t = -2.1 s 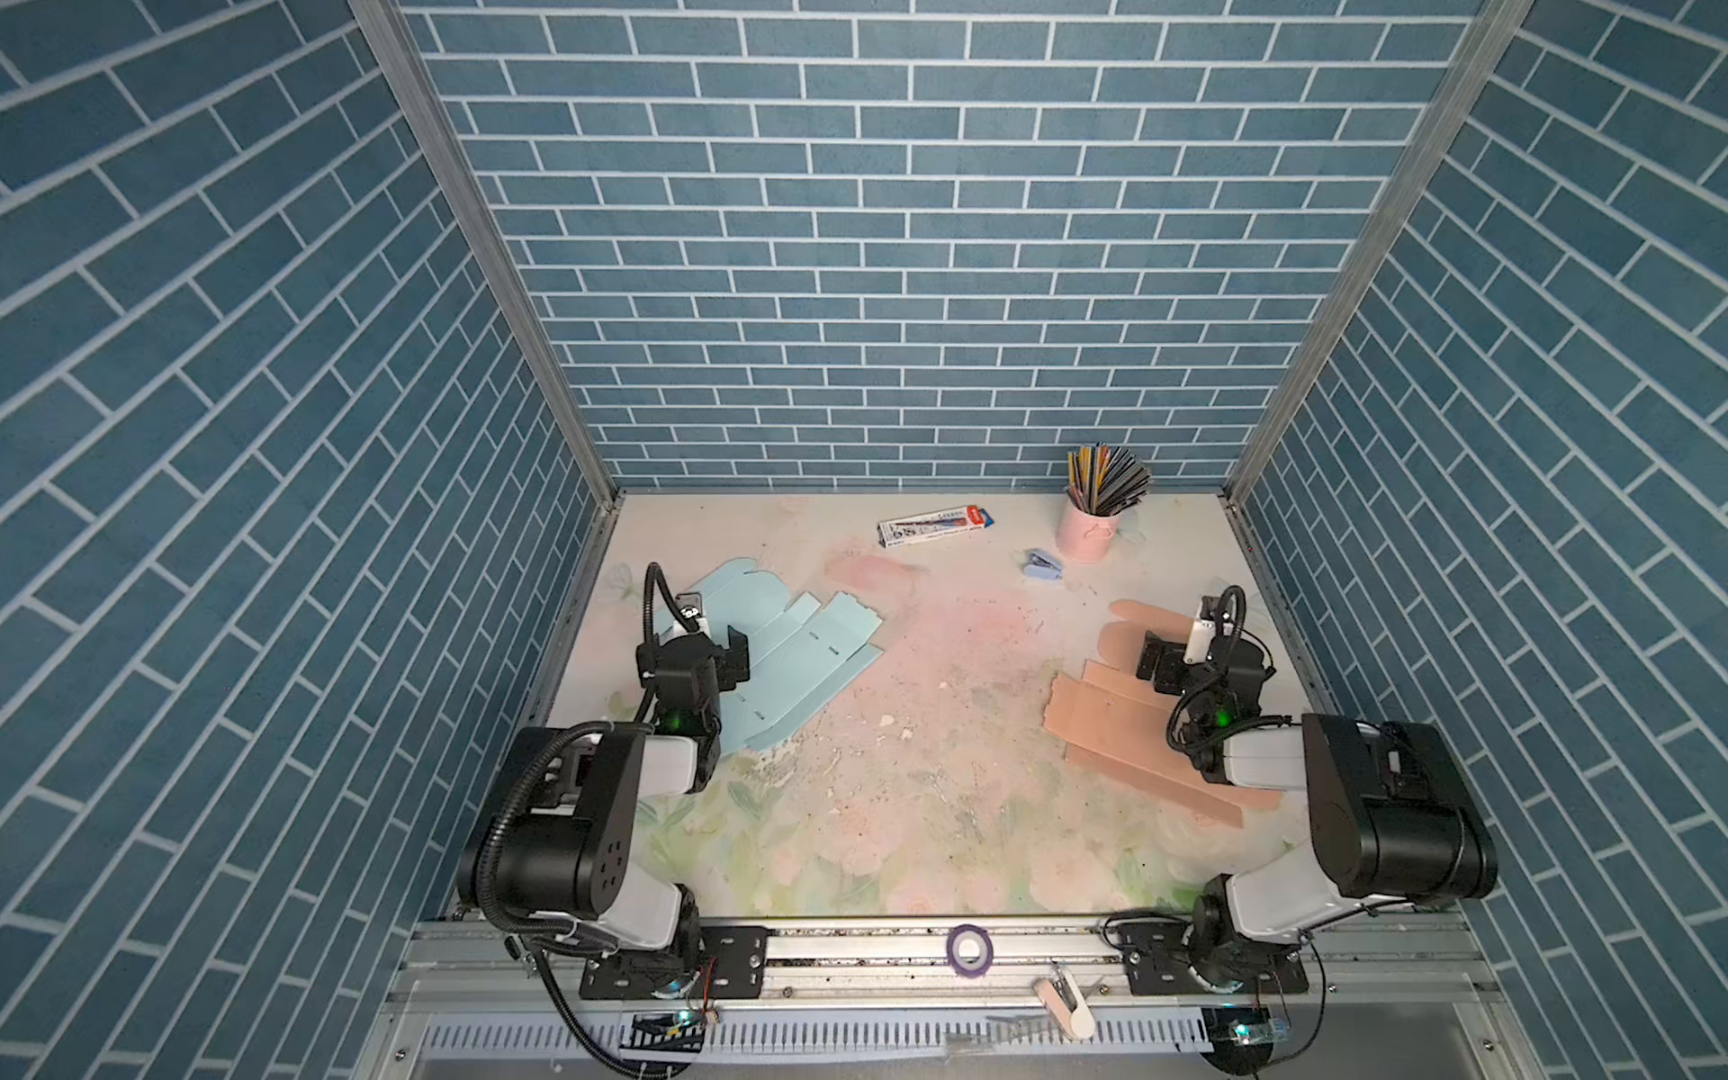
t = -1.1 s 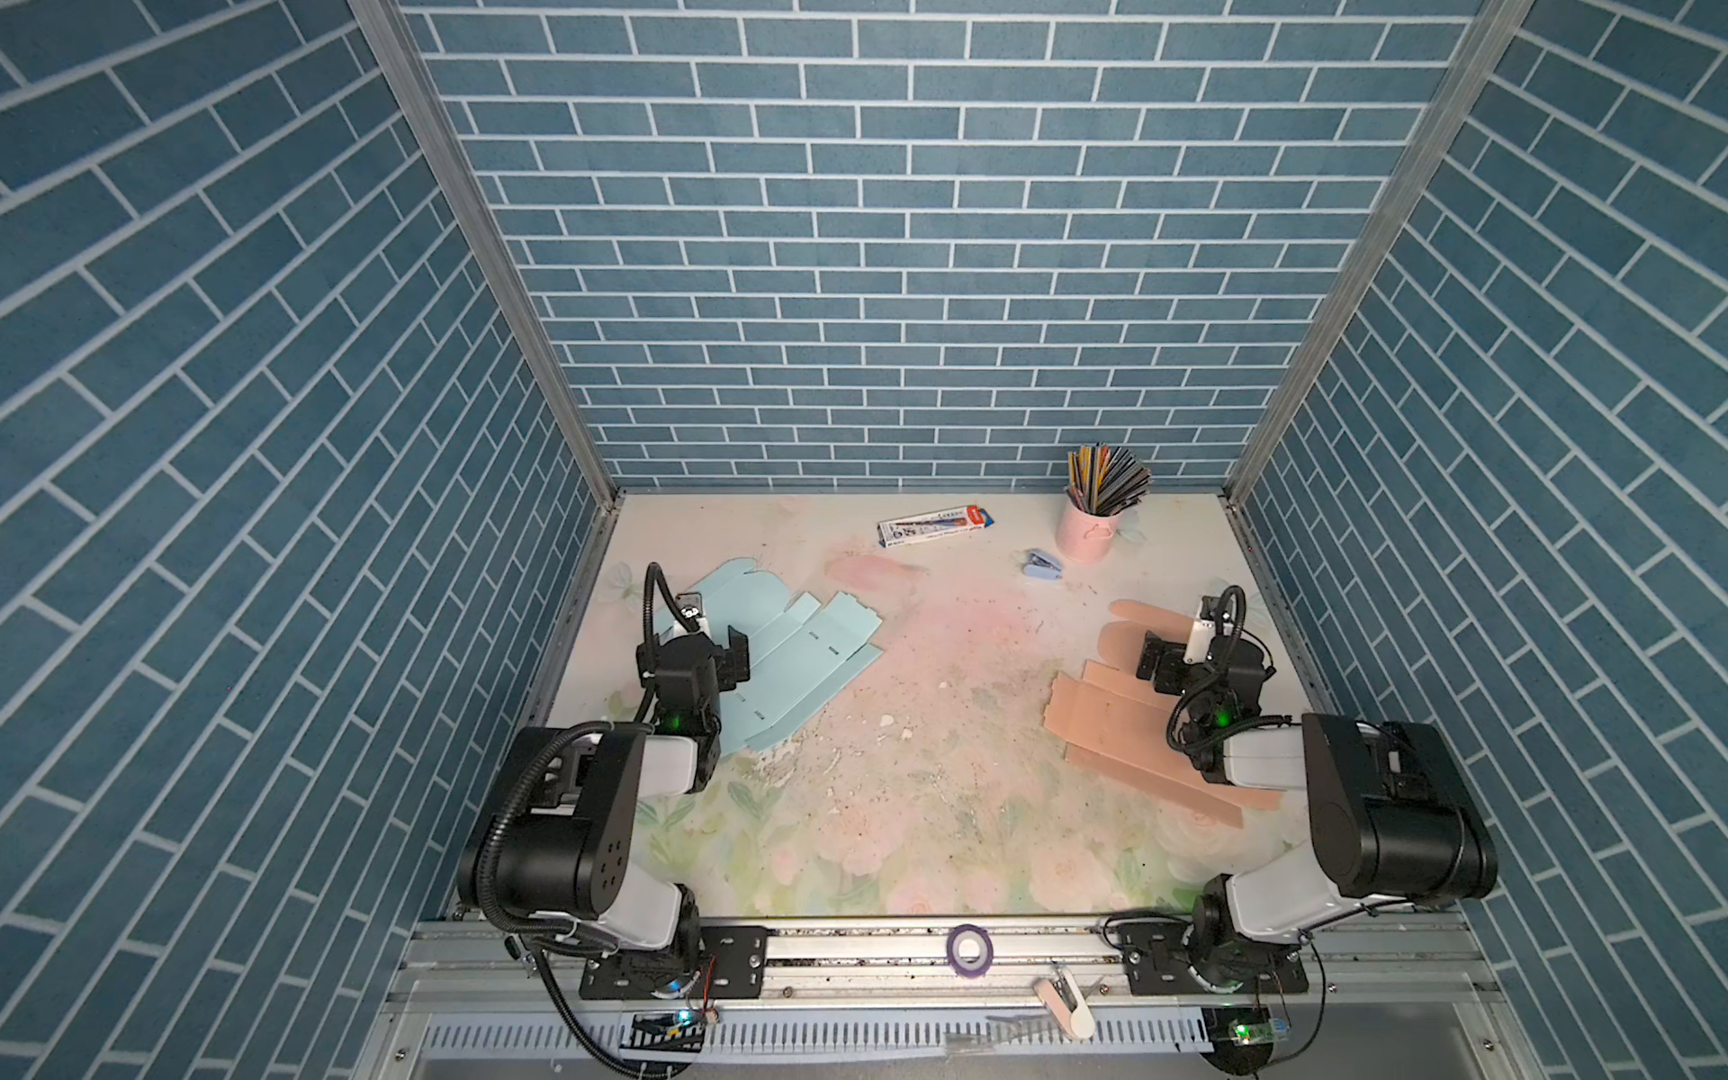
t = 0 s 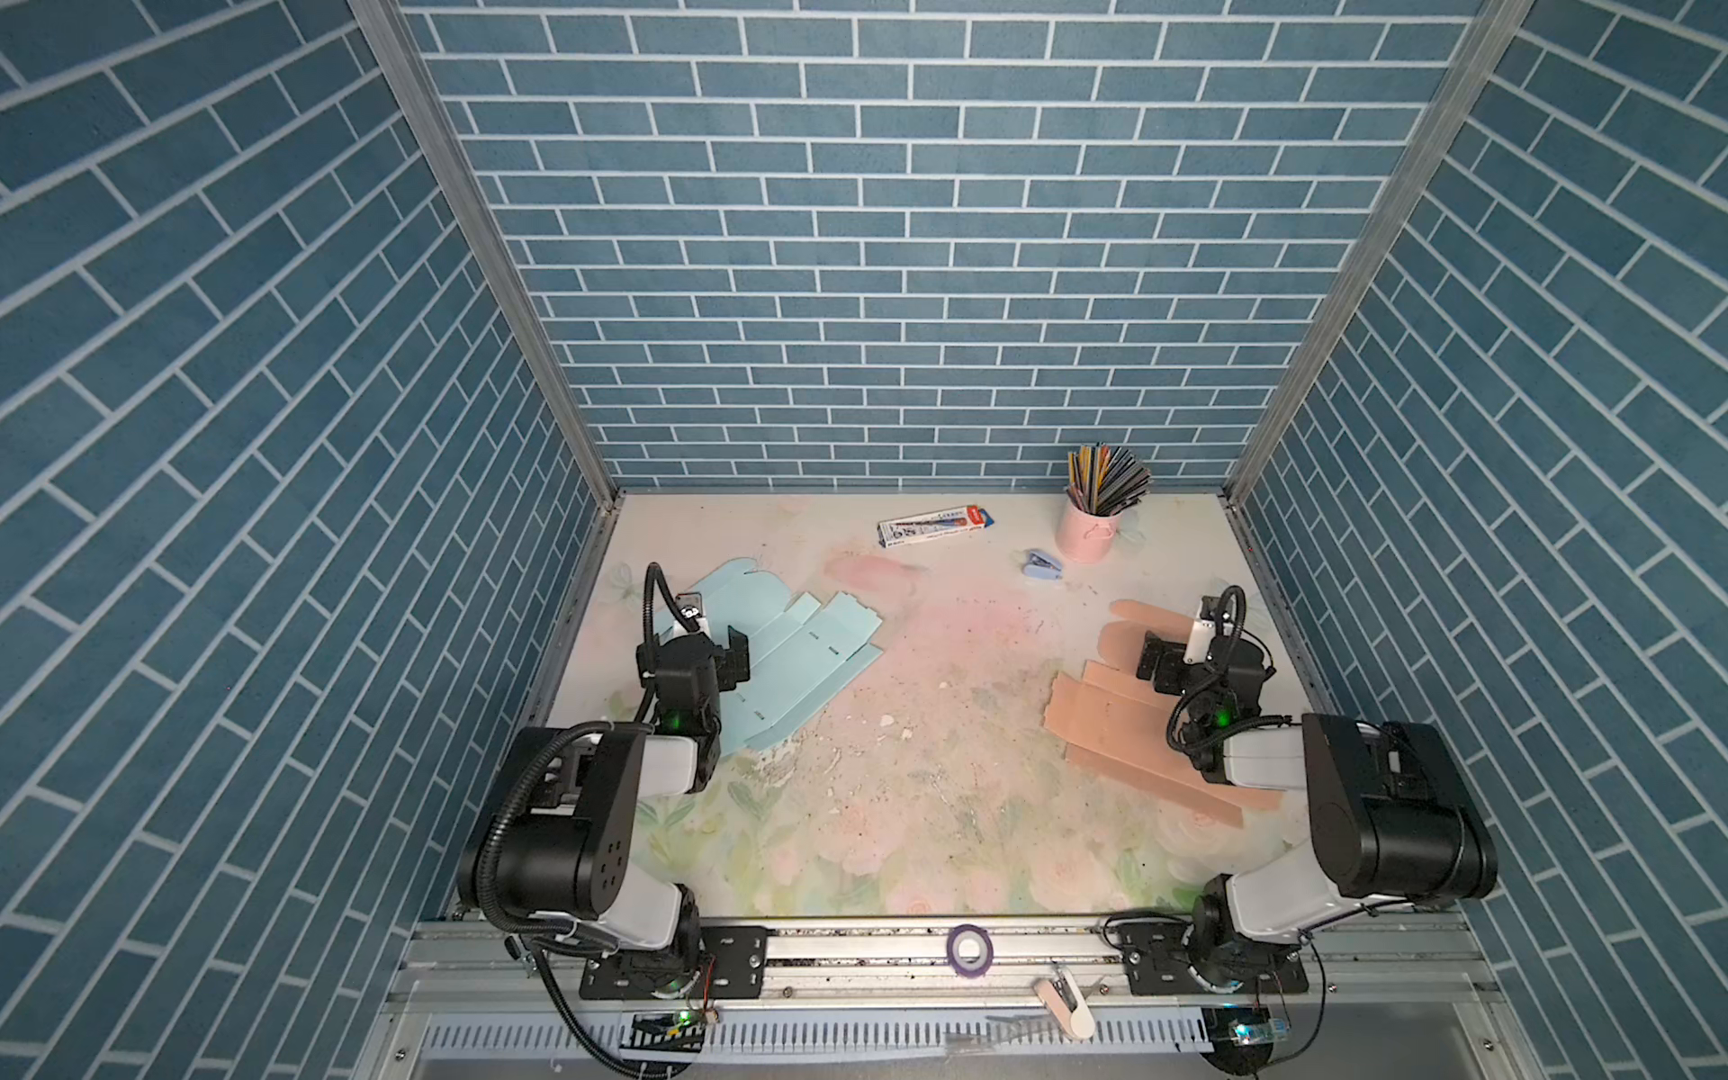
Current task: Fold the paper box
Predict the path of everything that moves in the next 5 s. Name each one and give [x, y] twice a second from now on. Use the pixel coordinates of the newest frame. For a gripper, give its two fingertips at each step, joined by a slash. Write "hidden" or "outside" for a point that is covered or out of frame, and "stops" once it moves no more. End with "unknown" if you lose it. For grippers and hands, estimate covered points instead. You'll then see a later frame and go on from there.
light blue paper box blank: [764, 656] [764, 656] [764, 656] [764, 656] [764, 656] [764, 656] [764, 656] [768, 659] [783, 671] [800, 684] [806, 686]
robot's left gripper: [661, 637]/[727, 631] [661, 637]/[727, 631] [661, 637]/[727, 631] [660, 638]/[727, 632] [655, 629]/[724, 623] [671, 601]/[741, 587] [762, 668]/[821, 654] [797, 708]/[855, 698] [867, 710]/[923, 705] [846, 670]/[899, 662] [803, 710]/[856, 696]
robot's right gripper: [1151, 636]/[1216, 645] [1151, 636]/[1216, 645] [1151, 636]/[1216, 645] [1151, 636]/[1216, 645] [1158, 627]/[1225, 636] [1139, 599]/[1209, 611] [1031, 642]/[1092, 647] [1009, 655]/[1068, 659] [1009, 654]/[1066, 660] [1009, 657]/[1063, 665] [969, 668]/[1014, 678]

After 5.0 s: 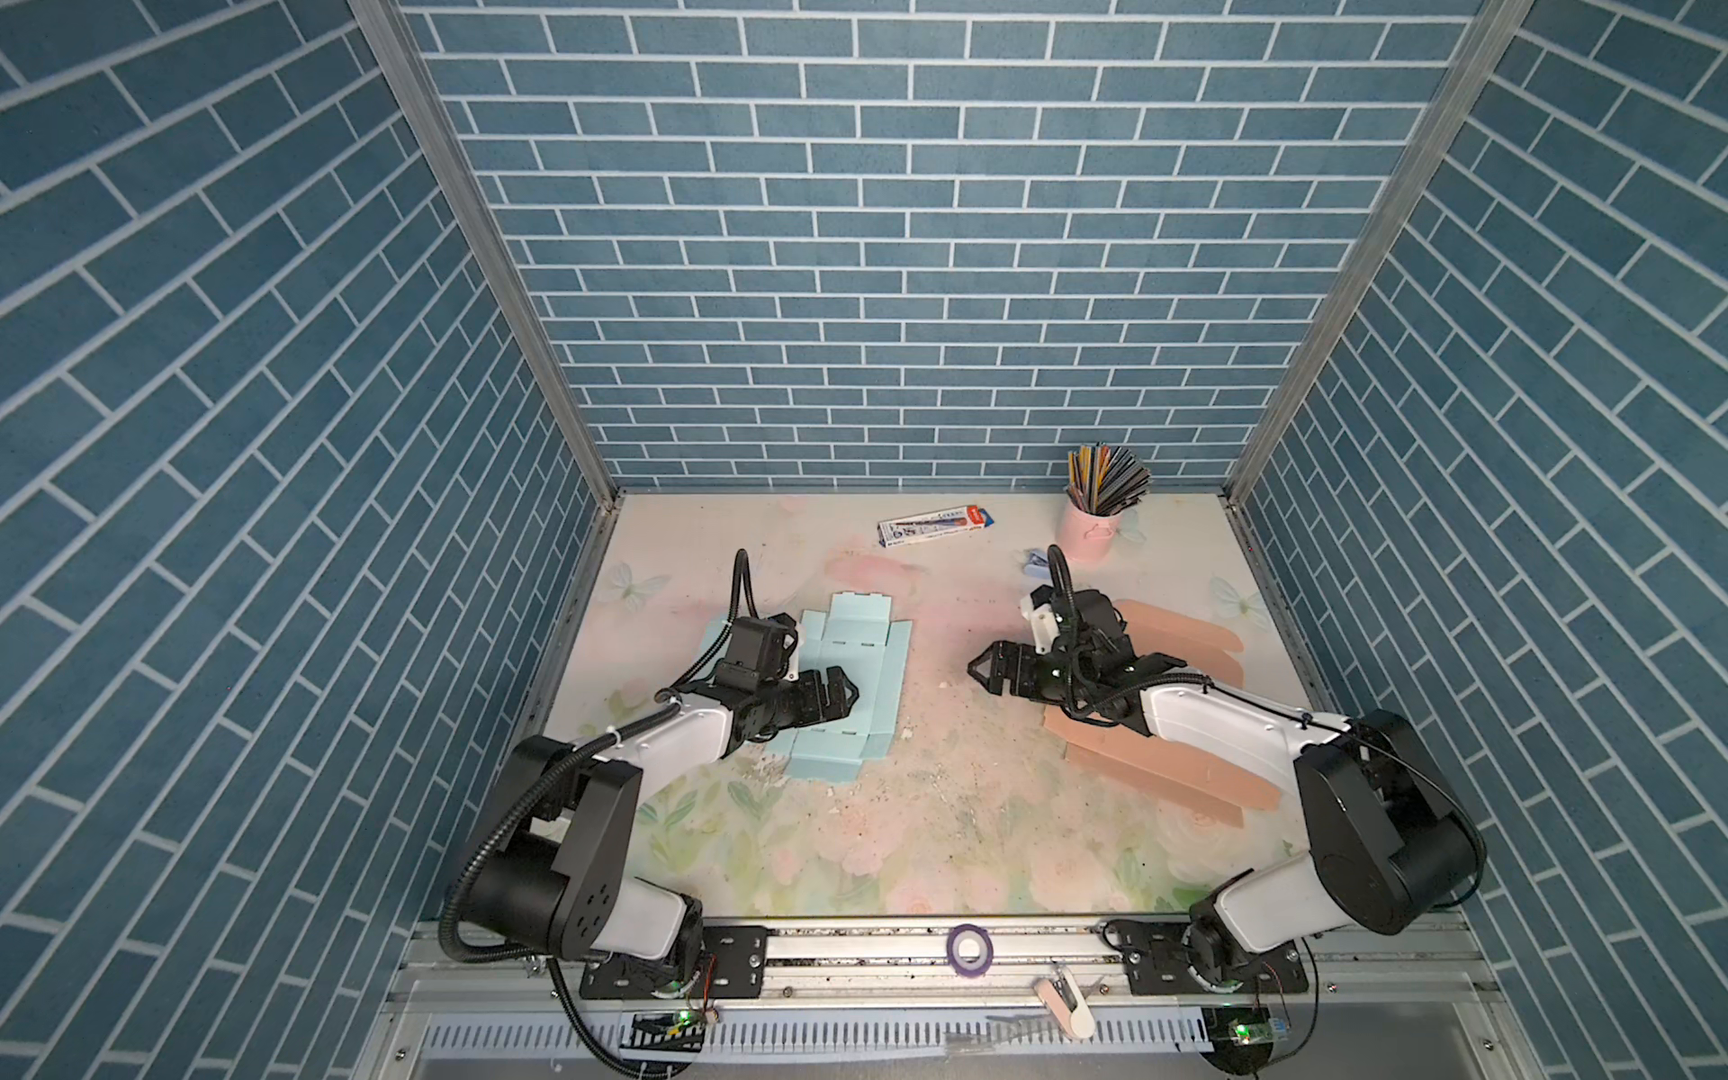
light blue paper box blank: [805, 686] [825, 689] [846, 692] [858, 693] [856, 691] [856, 691] [855, 691] [857, 693] [873, 708] [887, 737] [893, 761]
robot's left gripper: [803, 707]/[856, 693] [848, 712]/[899, 704] [866, 717]/[917, 709] [814, 707]/[864, 692] [813, 713]/[861, 699] [815, 711]/[862, 697] [815, 712]/[862, 698] [816, 713]/[862, 699] [830, 677]/[849, 673] [871, 618]/[871, 618] [903, 591]/[904, 591]
robot's right gripper: [970, 668]/[1016, 678] [951, 657]/[990, 671] [935, 633]/[973, 645] [922, 644]/[951, 652] [918, 651]/[938, 658] [919, 651]/[930, 655] [920, 654]/[925, 656] [926, 664]/[928, 664] [954, 662]/[955, 661] [966, 685]/[967, 684] [964, 701]/[965, 700]

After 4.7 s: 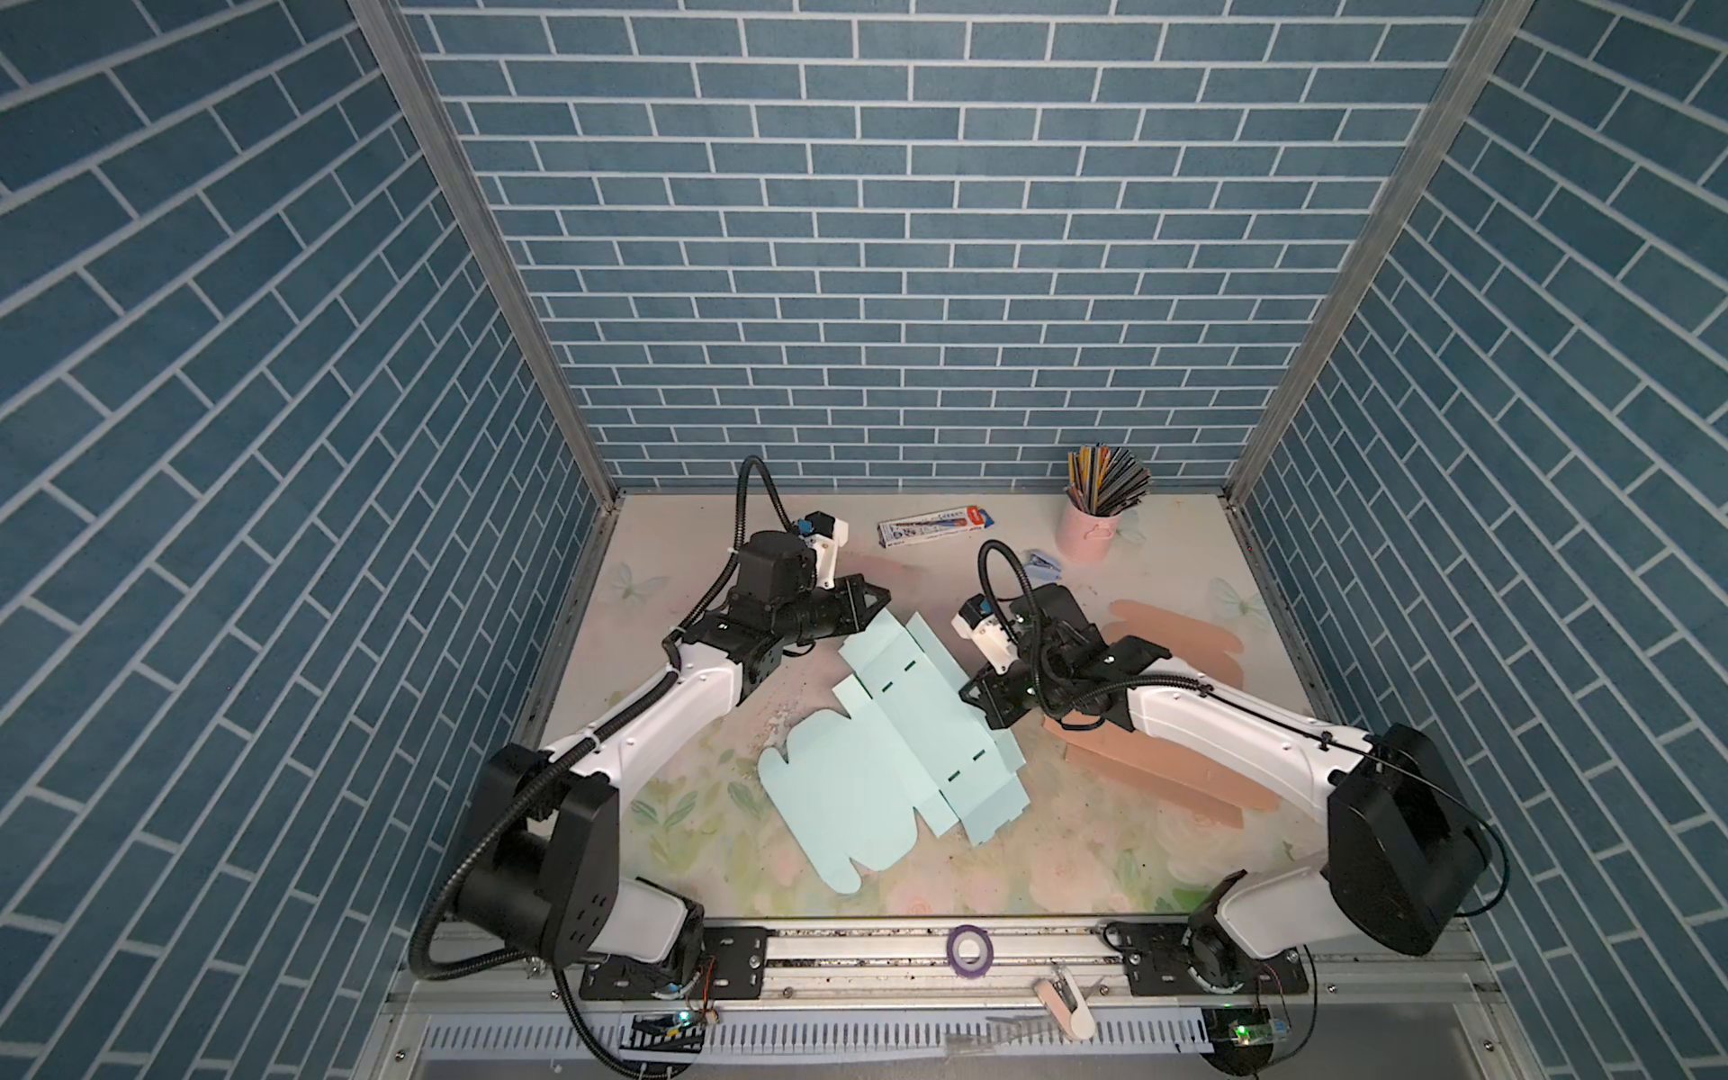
light blue paper box blank: [891, 753] [894, 767] [894, 762] [898, 761] [908, 753] [914, 751] [920, 751] [925, 749] [928, 746] stops
robot's left gripper: [888, 595]/[888, 595] [909, 595]/[909, 595] [916, 606]/[917, 606] [920, 629]/[920, 629] [917, 648]/[918, 648] [831, 669]/[836, 668] [860, 692]/[863, 691] [881, 701]/[884, 701] [824, 650]/[828, 649] [803, 625]/[805, 624] [832, 643]/[837, 642]
robot's right gripper: [964, 694]/[964, 693] [964, 702]/[965, 701] [964, 695]/[965, 694] [969, 691]/[969, 691] [973, 688]/[974, 687] [981, 681]/[982, 679] [977, 683]/[978, 681] [977, 682]/[978, 681] [967, 664]/[967, 663] [938, 655]/[938, 654] [935, 657]/[935, 655]

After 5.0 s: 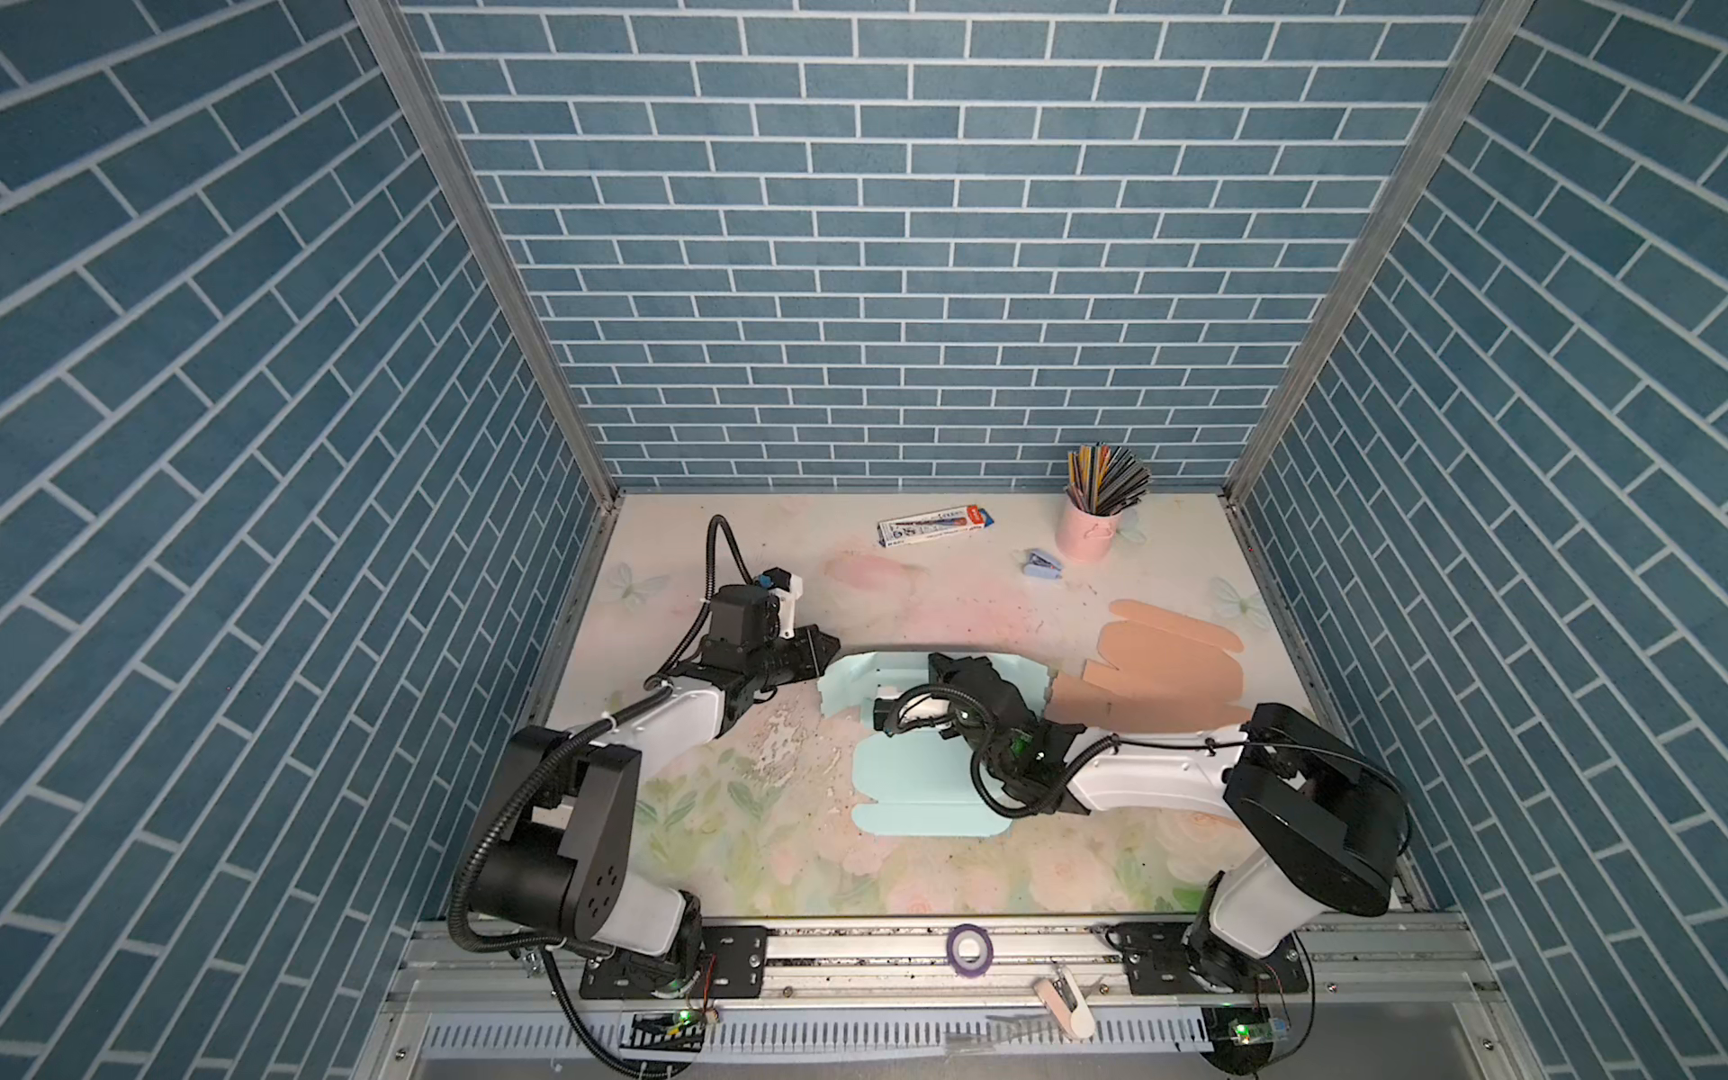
light blue paper box blank: [934, 737] [939, 738] [943, 739] [944, 750] [940, 763] [934, 770] [921, 773] stops
robot's left gripper: [834, 645]/[839, 644] [857, 684]/[864, 684] [853, 703]/[874, 705] [859, 702]/[883, 709] [876, 693]/[892, 700] [870, 706]/[884, 713] [867, 703]/[873, 706] stops
robot's right gripper: [936, 656]/[936, 655] [937, 651]/[937, 650] [934, 660]/[934, 659] [934, 672]/[934, 671] [934, 686]/[934, 684] [931, 689]/[931, 688] [917, 724]/[920, 707] [949, 673]/[975, 641] [908, 657]/[930, 646] [895, 685]/[910, 680] [893, 688]/[905, 686]

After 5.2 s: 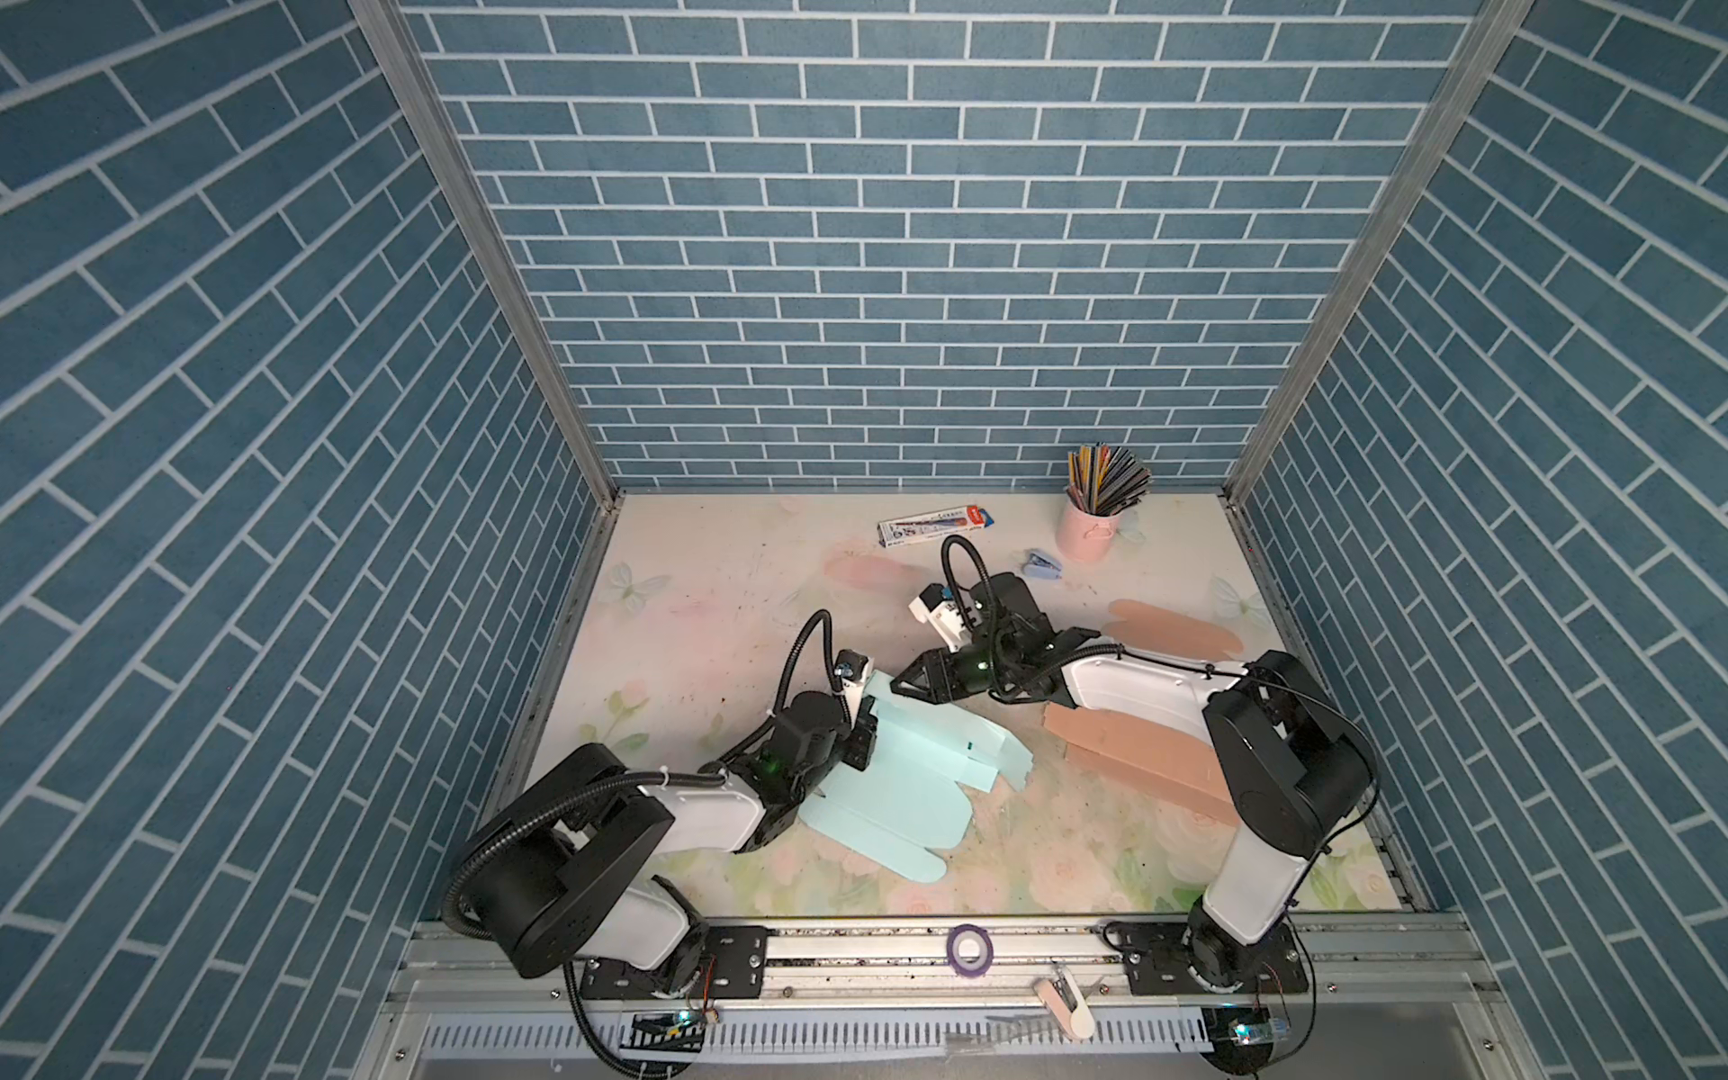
light blue paper box blank: [910, 772] [899, 772] [895, 775] [899, 775] [899, 777] [896, 747] [887, 710] [882, 700] [872, 693] [853, 670] [851, 659]
robot's left gripper: [868, 696]/[872, 698] [863, 696]/[867, 697] [858, 703]/[866, 707] [859, 706]/[865, 708] [854, 714]/[858, 715] [840, 697]/[844, 698] [830, 648]/[834, 648] [824, 664]/[829, 663] [825, 668]/[829, 667] [794, 649]/[798, 648] [804, 635]/[807, 634]
robot's right gripper: [892, 688]/[904, 686] [886, 691]/[896, 688] [880, 698]/[889, 696] [881, 696]/[890, 694] [881, 697]/[889, 695] [906, 667]/[916, 662] [963, 613]/[963, 613] [946, 638]/[947, 638] [920, 633]/[921, 632] [962, 630]/[975, 613] [967, 621]/[977, 605]

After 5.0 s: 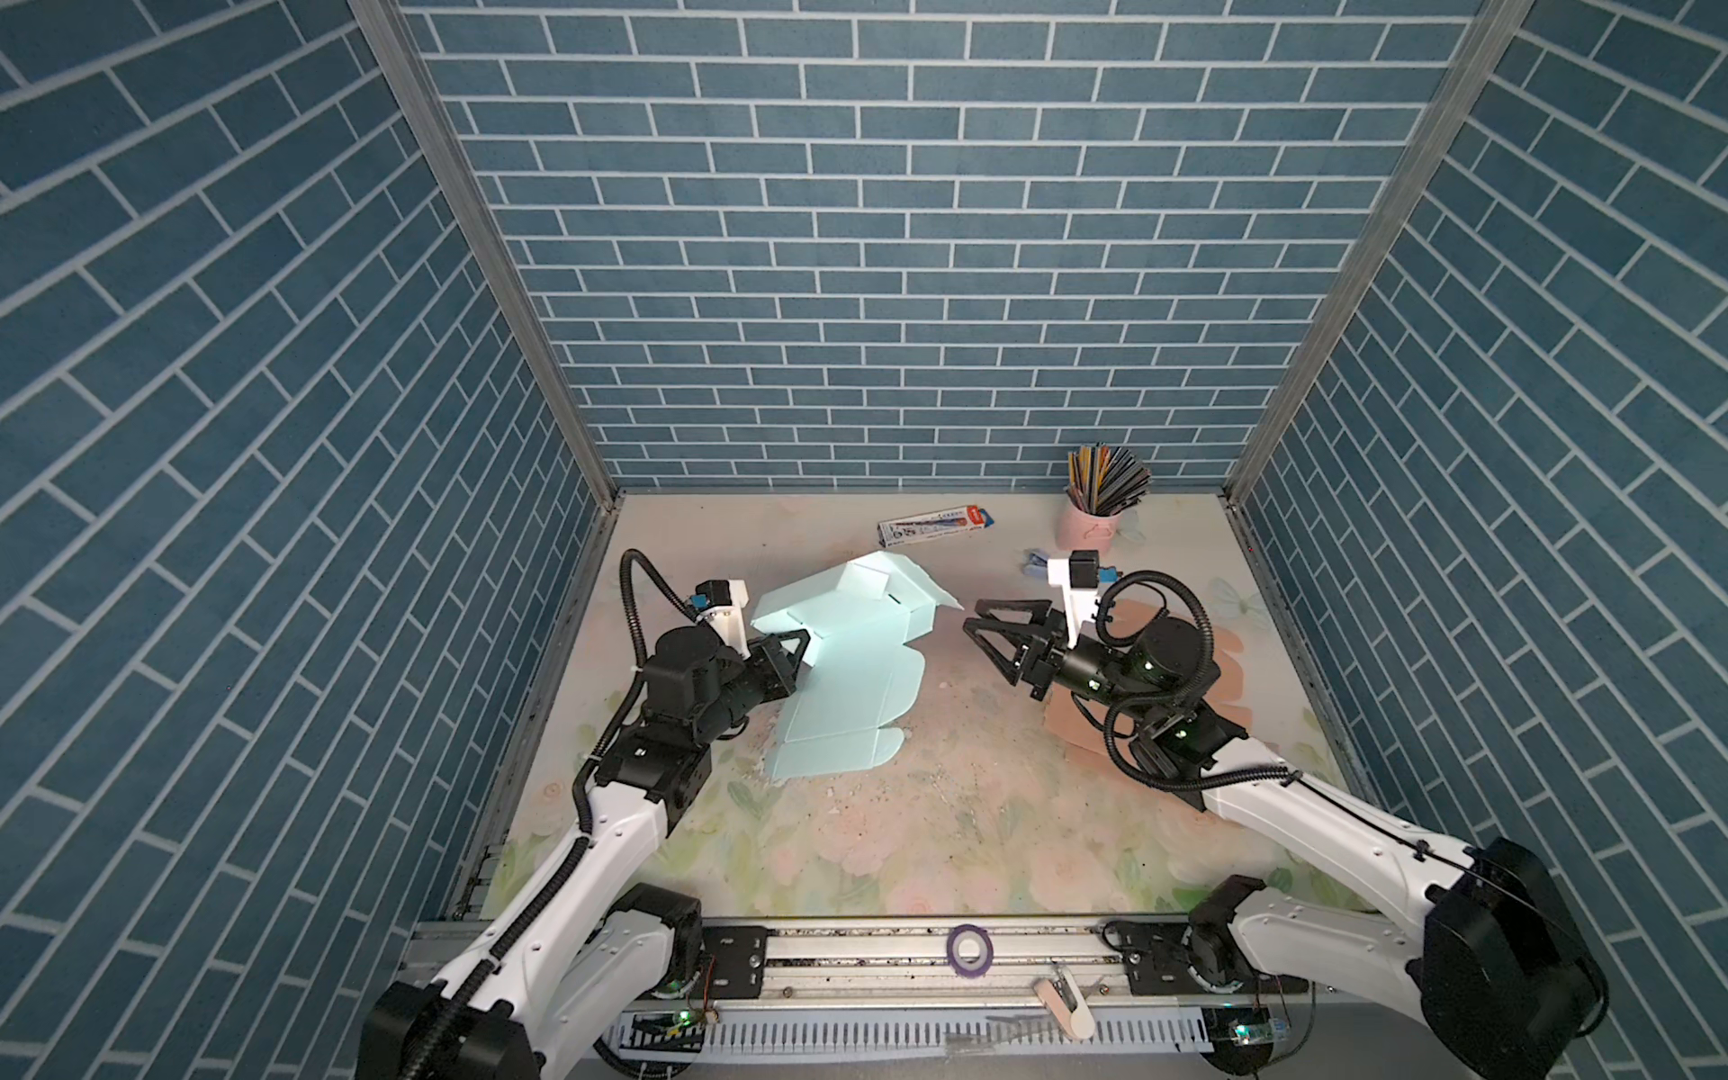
light blue paper box blank: [851, 659] [856, 656] [861, 656] [861, 659] [861, 672] [870, 688] [869, 686] [864, 686] [869, 691] [872, 698] [875, 705]
robot's left gripper: [804, 635]/[807, 634] [817, 630]/[820, 629] [827, 632]/[830, 631] [825, 634]/[828, 633] [828, 632]/[831, 632] [844, 657]/[847, 657] [848, 654]/[851, 654] [835, 658]/[839, 658] [830, 663]/[834, 663] [824, 671]/[828, 671] [822, 687]/[826, 686]
robot's right gripper: [967, 621]/[978, 605] [944, 620]/[954, 594] [916, 609]/[925, 589] [931, 620]/[945, 596] [1009, 614]/[1027, 585] [973, 631]/[986, 613] [929, 646]/[938, 629] [910, 654]/[922, 640] stops

